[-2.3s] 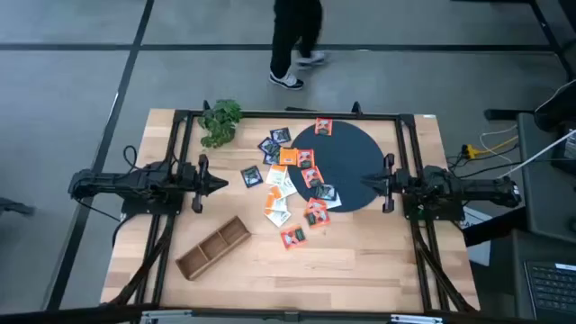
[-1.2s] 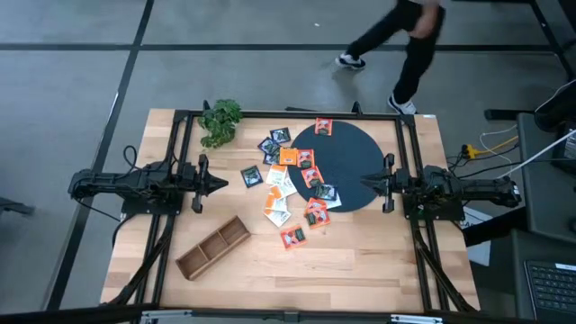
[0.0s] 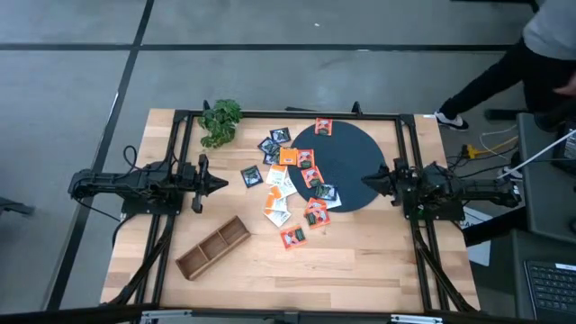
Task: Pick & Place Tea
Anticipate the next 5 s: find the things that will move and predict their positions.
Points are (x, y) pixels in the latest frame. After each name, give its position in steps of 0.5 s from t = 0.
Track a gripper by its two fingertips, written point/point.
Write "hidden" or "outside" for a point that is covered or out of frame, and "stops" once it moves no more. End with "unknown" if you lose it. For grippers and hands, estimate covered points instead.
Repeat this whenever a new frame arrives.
robot's left gripper: (229, 184)/(229, 184) (225, 177)/(225, 178) (221, 174)/(221, 174) (239, 177)/(239, 181) (245, 168)/(248, 176) (248, 166)/(251, 172) (265, 177)/(267, 185) (271, 184)/(272, 191) stops
robot's right gripper: (363, 180)/(362, 178) (361, 180)/(360, 177) (328, 198)/(327, 195) (324, 193)/(324, 189) (320, 186)/(321, 183) (303, 188)/(303, 185) (299, 192)/(300, 189) (298, 197)/(297, 192) (298, 194)/(298, 184) (294, 194)/(294, 184) (294, 188)/(295, 183)

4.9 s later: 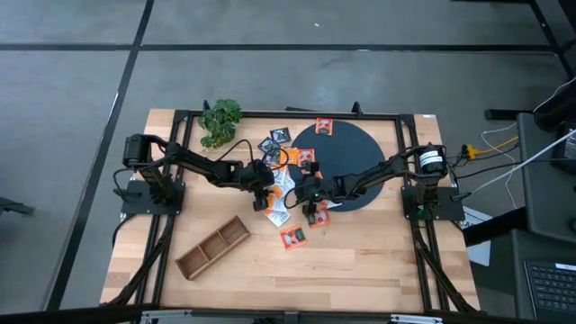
white and orange tea packet: (284, 187) (282, 189) (281, 191) (279, 196) (279, 201) (276, 202) (272, 197) (271, 193) (271, 193) (266, 196) (252, 210)
robot's left gripper: (272, 185)/(273, 192) (273, 185)/(275, 192) (274, 185)/(276, 192) (266, 181)/(267, 188) (265, 183)/(266, 188) (268, 184)/(268, 189) (269, 185)/(267, 190) (269, 189)/(268, 194) (271, 190)/(271, 190) (267, 196)/(267, 196) (251, 208)/(251, 208)
robot's right gripper: (294, 188)/(295, 182) (293, 187)/(293, 186) (292, 187)/(292, 187) (288, 189)/(288, 189) (285, 192)/(285, 192) (280, 189)/(280, 189) (277, 186)/(277, 186) (276, 179)/(276, 179) (276, 180)/(277, 178) (285, 186)/(285, 184) (296, 187)/(297, 185)

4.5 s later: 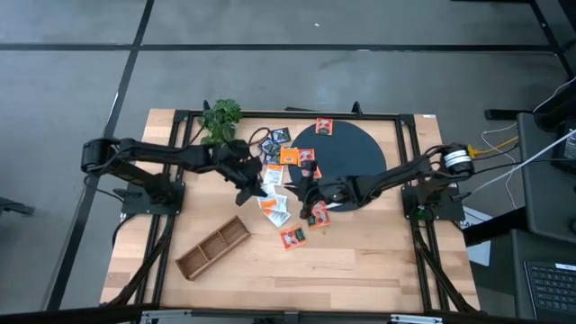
white and orange tea packet: (266, 196) (252, 210) (243, 219) hidden hidden hidden (229, 224) stops
robot's left gripper: (267, 196)/(267, 196) (251, 208)/(251, 208) (239, 222)/(239, 223) (229, 224)/(229, 224) (229, 223)/(229, 223) (228, 221)/(230, 224) (231, 203)/(233, 208) (255, 190)/(256, 196) (263, 192)/(264, 197) (267, 195)/(268, 200) (271, 201)/(272, 205)
robot's right gripper: (285, 186)/(285, 184) (296, 187)/(297, 185) (301, 188)/(302, 187) (303, 194)/(303, 192) (303, 188)/(303, 186) (301, 187)/(302, 185) (301, 191)/(301, 189) (299, 200)/(299, 198) (298, 202)/(297, 200) (292, 204)/(292, 202) (292, 204)/(292, 202)

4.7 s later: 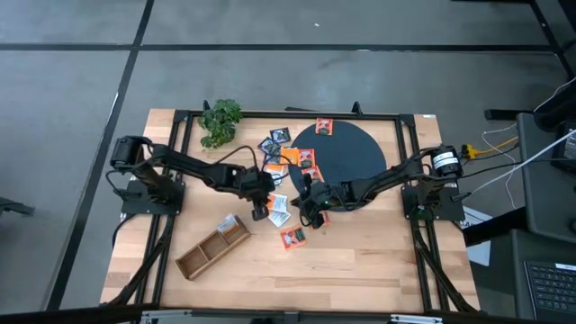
robot's right gripper: (291, 204)/(290, 202) (292, 204)/(292, 202) (287, 201)/(289, 196) (286, 203)/(290, 198) (286, 201)/(291, 198) (285, 202)/(290, 198) (286, 199)/(287, 199) (283, 199)/(283, 199) (281, 199)/(281, 199) (278, 198)/(278, 198) (276, 198)/(276, 198)

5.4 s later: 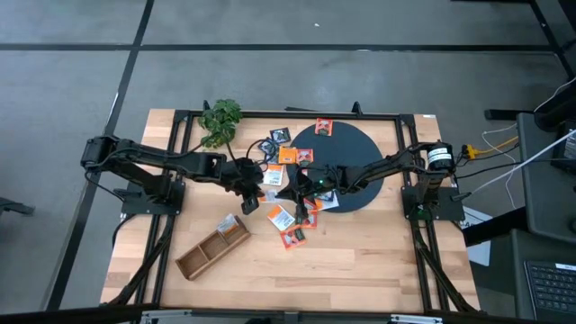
white and orange tea packet: (269, 196) (270, 195) (273, 188) (277, 180) (279, 180) (279, 184) (279, 187) (279, 190) (279, 191) (273, 195) (246, 210)
robot's left gripper: (264, 194)/(264, 195) (264, 193)/(265, 194) (271, 189)/(271, 189) (272, 179)/(272, 179) (272, 179)/(272, 179) (273, 182)/(273, 184) (273, 181)/(273, 186) (276, 184)/(275, 188) (276, 186)/(276, 186) (272, 196)/(272, 196) (239, 212)/(239, 212)
robot's right gripper: (275, 197)/(275, 197) (279, 201)/(279, 195) (287, 200)/(287, 192) (277, 192)/(276, 184) (273, 187)/(273, 183) (274, 189)/(274, 188) (277, 197)/(277, 196) (277, 197)/(277, 196) (277, 197)/(277, 196) (281, 203)/(281, 197) (282, 207)/(281, 201)

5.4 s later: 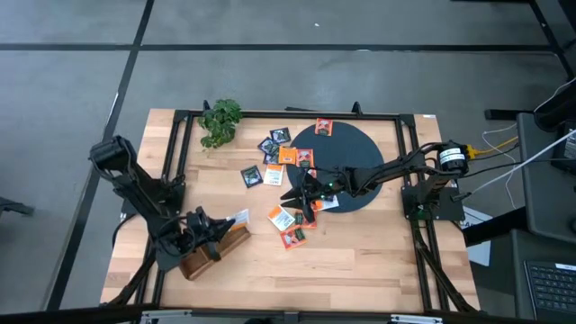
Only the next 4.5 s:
white and orange tea packet: (238, 221) (252, 214) (263, 209) (264, 207) (264, 206) (262, 211) (247, 222) (233, 231) (230, 226) (230, 228)
robot's left gripper: (236, 220)/(236, 221) (249, 216)/(249, 216) (264, 208)/(264, 208) (263, 209)/(263, 209) (262, 205)/(263, 206) (246, 181)/(248, 187) (241, 167)/(243, 172) stops
robot's right gripper: (281, 206)/(281, 199) (276, 206)/(274, 199) (273, 209)/(271, 201) (272, 204)/(271, 198) (273, 203)/(273, 202) (269, 209)/(269, 209) (251, 221)/(251, 221) (239, 224)/(239, 224) (237, 219)/(236, 218) (236, 218)/(236, 218)

